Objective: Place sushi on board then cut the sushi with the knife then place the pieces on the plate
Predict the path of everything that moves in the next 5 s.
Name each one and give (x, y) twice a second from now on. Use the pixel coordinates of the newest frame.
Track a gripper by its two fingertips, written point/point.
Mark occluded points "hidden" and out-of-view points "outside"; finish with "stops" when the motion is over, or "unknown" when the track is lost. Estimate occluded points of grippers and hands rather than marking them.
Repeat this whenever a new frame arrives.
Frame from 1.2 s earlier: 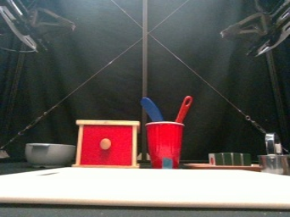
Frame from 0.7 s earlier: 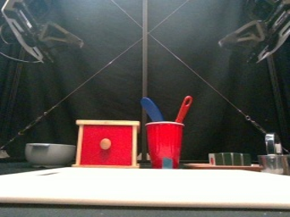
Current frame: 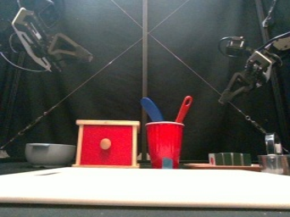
green toy sushi roll: (230, 159) (230, 159) (230, 159) (230, 159) (230, 159) (229, 159) (227, 149) (227, 135) (234, 123) (226, 126) (208, 129)
left gripper: (91, 59)/(61, 71) (92, 64)/(62, 75) (92, 65)/(62, 76) (92, 65)/(62, 76) (92, 65)/(62, 76) (92, 67)/(61, 78) stops
right gripper: (221, 101)/(232, 100) (223, 115)/(223, 113) (230, 132)/(223, 129) (232, 147)/(223, 145) (231, 158)/(224, 156) (232, 164)/(227, 161) (227, 152)/(228, 150) (223, 135)/(230, 134) (227, 122)/(242, 122) (213, 126)/(235, 125) (190, 130)/(216, 129)

